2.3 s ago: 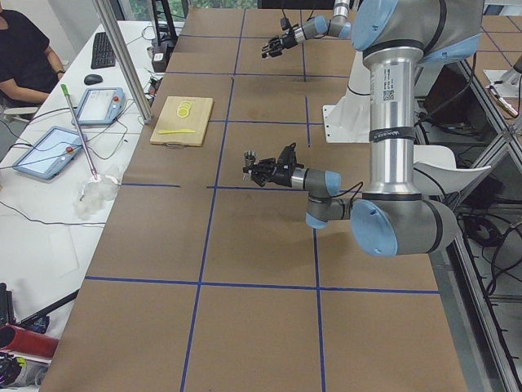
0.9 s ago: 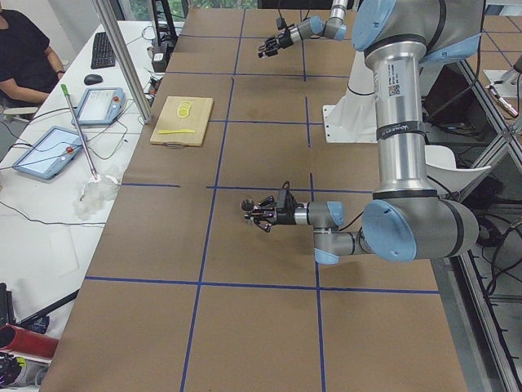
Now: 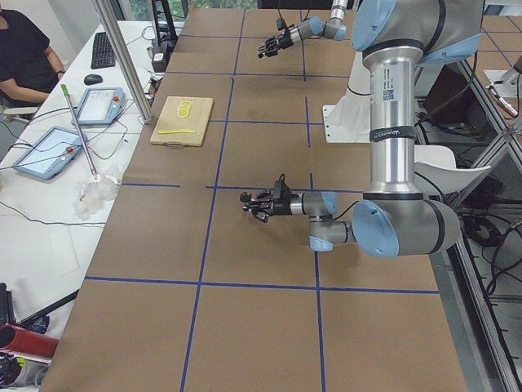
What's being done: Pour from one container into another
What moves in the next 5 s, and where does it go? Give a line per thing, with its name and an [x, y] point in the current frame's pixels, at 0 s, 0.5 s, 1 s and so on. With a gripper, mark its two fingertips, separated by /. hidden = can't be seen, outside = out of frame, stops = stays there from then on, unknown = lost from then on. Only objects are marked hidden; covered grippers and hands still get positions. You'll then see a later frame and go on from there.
robot's left gripper: [243, 209]/[244, 204] [244, 210]/[245, 205] [244, 209]/[245, 204] [244, 208]/[245, 204] [244, 209]/[245, 205] [244, 209]/[246, 204] [246, 214]/[251, 196] [248, 216]/[253, 197] [254, 219]/[260, 200] [265, 222]/[271, 203] [271, 232]/[277, 211]

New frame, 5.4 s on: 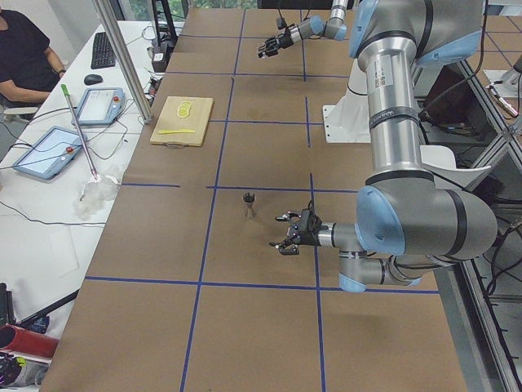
small clear glass: [262, 53] [261, 58] [261, 63] [263, 67] [265, 70] stops
robot's left gripper: [270, 243]/[276, 220] [260, 248]/[265, 224] [231, 237]/[238, 215] [197, 225]/[205, 204] [181, 222]/[191, 202] [182, 215]/[193, 194] [183, 211]/[194, 189] [188, 209]/[198, 186] [196, 211]/[206, 187] [202, 211]/[212, 188] [205, 213]/[215, 190]
robot's right gripper: [257, 55]/[257, 50] [257, 57]/[257, 52] [256, 65]/[257, 60] [258, 71]/[258, 66] [261, 74]/[261, 69] [262, 75]/[262, 70] [263, 76]/[263, 71] [264, 77]/[264, 68] [265, 76]/[265, 67] [272, 76]/[271, 68] [280, 73]/[278, 66]

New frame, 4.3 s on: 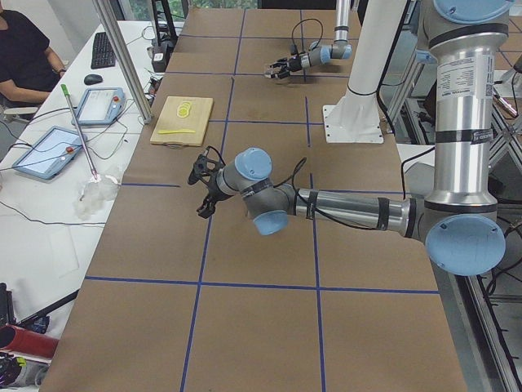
robot's left gripper: [200, 211]/[210, 188] [205, 212]/[214, 189] [206, 218]/[214, 195] [206, 232]/[214, 209] [189, 246]/[200, 222] [191, 249]/[202, 225] [195, 251]/[205, 226] [202, 250]/[212, 225] [213, 249]/[220, 224] [219, 256]/[228, 230] [218, 274]/[231, 247]
robot's right gripper: [269, 76]/[269, 68] [278, 75]/[277, 67] [281, 66]/[279, 59] [276, 56]/[274, 49] [265, 49]/[264, 41] [259, 28]/[256, 20] [263, 14]/[259, 8] [269, 9]/[265, 3] [271, 3]/outside [271, 3]/outside [266, 4]/outside

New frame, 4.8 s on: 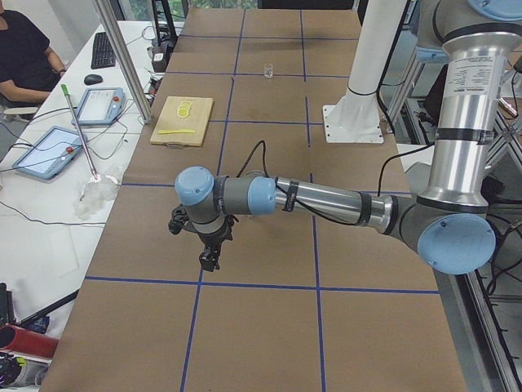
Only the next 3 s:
robot's left gripper: [217, 268]/[229, 241] [218, 281]/[230, 253] [223, 288]/[232, 258] [227, 287]/[234, 256] [226, 283]/[232, 253] stops

